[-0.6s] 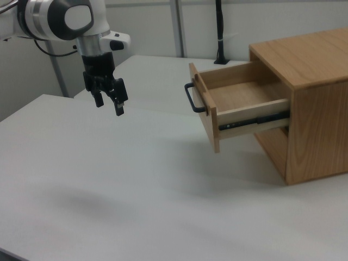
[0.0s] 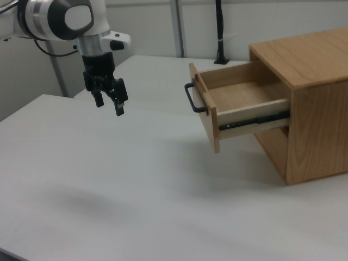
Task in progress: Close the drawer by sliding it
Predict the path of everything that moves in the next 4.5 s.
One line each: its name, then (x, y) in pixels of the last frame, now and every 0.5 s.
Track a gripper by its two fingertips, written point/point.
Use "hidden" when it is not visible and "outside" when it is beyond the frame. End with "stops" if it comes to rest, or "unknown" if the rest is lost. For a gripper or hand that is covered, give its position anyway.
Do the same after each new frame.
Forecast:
wooden drawer with black handle: (239, 102) (239, 102) (239, 102) (240, 102) (264, 97) (289, 92) (298, 90) stops
gripper: (121, 115)/(103, 107) (118, 117)/(107, 109) (135, 109)/(135, 107) (185, 107)/(185, 106) (218, 95)/(217, 93) (249, 93)/(249, 91) (262, 85)/(261, 84) (264, 78)/(263, 75) (195, 90)/(189, 78) (141, 106)/(123, 98)

